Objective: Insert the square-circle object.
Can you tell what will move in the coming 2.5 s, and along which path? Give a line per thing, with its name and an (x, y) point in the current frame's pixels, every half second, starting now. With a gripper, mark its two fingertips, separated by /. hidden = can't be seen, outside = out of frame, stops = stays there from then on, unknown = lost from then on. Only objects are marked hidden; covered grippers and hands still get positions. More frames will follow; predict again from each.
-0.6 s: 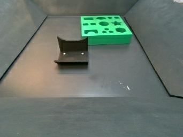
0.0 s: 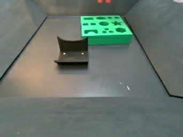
red square-circle peg: (104, 0) (110, 4) (112, 6) (115, 8) (116, 12) (116, 14)
robot gripper: outside (104, 2)/(118, 2) (106, 5)/(120, 5) (108, 7)/(122, 7) (109, 11)/(122, 11) (110, 14)/(123, 13)

